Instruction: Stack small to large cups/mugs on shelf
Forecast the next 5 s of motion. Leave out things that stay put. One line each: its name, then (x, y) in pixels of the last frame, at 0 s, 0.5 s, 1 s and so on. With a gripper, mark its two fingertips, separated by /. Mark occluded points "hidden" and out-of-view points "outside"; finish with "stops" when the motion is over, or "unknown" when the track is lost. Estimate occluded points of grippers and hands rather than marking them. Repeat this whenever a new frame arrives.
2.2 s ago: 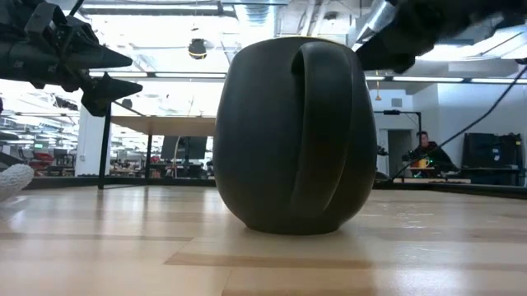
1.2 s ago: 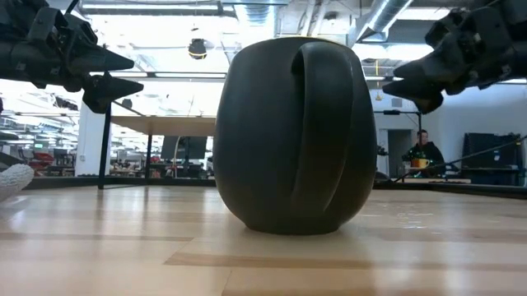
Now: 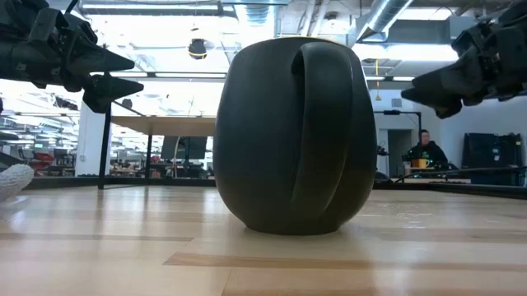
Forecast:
robot's left gripper: (143, 88)/(134, 68) (143, 87)/(134, 67) (144, 86)/(135, 67) (144, 84)/(137, 67) (138, 39)/(118, 15) (162, 19)/outside (207, 21)/outside (253, 27)/outside (284, 52)/(290, 14) (285, 66)/(297, 26) (272, 124)/(287, 100)
robot's right gripper: (414, 82)/(403, 95) (417, 69)/(405, 80) (417, 69)/(405, 82) (417, 67)/(406, 83) (417, 68)/(406, 83) (417, 68)/(405, 82) (417, 69)/(405, 82) stops

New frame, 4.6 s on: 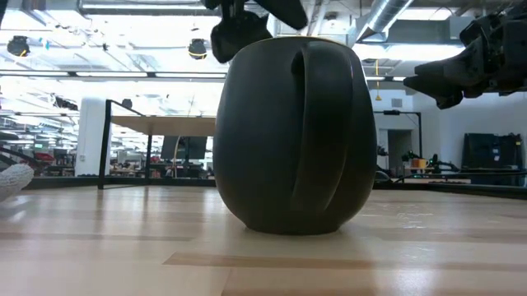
black rounded mug: (295, 136) (295, 136) (295, 136) (295, 136) (295, 136) (295, 136) (270, 125) (264, 121) (295, 96) (333, 66) (289, 59)
robot's left gripper: (287, 71)/(300, 32) (270, 126)/(284, 103) (276, 123)/(288, 101) (277, 122)/(290, 100) (285, 115)/(294, 100) (295, 107)/(302, 91) (292, 173)/(300, 163) (293, 168)/(298, 163) (298, 165)/(303, 161) (318, 114)/(319, 113) (282, 132)/(283, 131)

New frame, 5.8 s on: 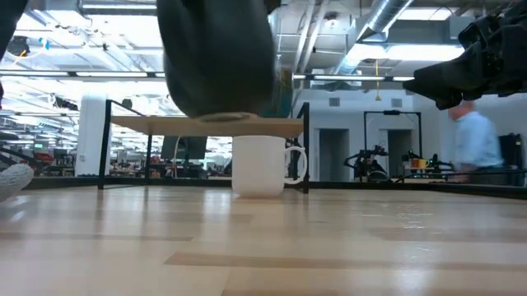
black rounded mug: (217, 48) (219, 28) (211, 25) (200, 67) (208, 92) (213, 92) (220, 90) stops
robot's left gripper: (215, 82)/(215, 81) (215, 47)/(215, 47) (206, 43)/(206, 43) (198, 78)/(198, 78) (206, 104)/(206, 104) (213, 101)/(213, 100) (216, 100)/(216, 100) (213, 101)/(213, 101) (213, 101)/(213, 101) (211, 101)/(212, 101) (215, 107)/(215, 107)

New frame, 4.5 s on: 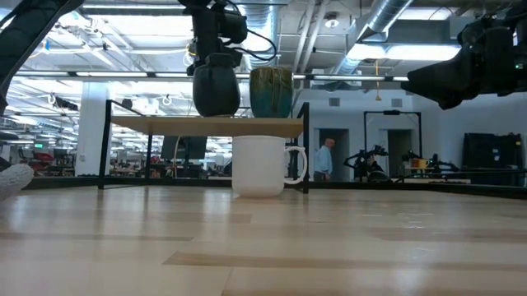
robot's left gripper: (211, 101)/(212, 101) (215, 107)/(215, 107) (214, 105)/(215, 105) (214, 105)/(216, 105) (214, 105)/(216, 105) (217, 105)/(220, 105) (225, 105)/(228, 104) stops

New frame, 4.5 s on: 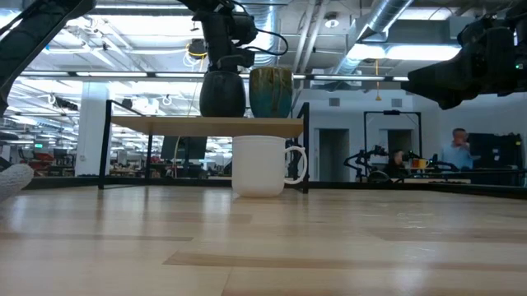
robot's left gripper: (228, 104)/(231, 103) (226, 105)/(230, 103) (224, 105)/(228, 104) (222, 105)/(226, 104) (226, 94)/(230, 92) (223, 81)/(227, 79) (221, 37)/(227, 33) (215, 15)/(221, 9) (198, 19)/(202, 11) (216, 31)/(214, 20) (230, 84)/(226, 75)

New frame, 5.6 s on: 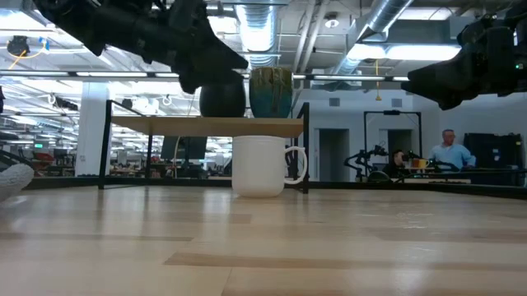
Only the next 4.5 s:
robot's left gripper: (243, 77)/(247, 65) (230, 100)/(239, 90) (231, 97)/(239, 88) (234, 92)/(242, 82) (233, 100)/(245, 88) (228, 110)/(243, 96) (231, 103)/(246, 89) (233, 118)/(251, 112) (219, 132)/(239, 127) (224, 150)/(245, 146)

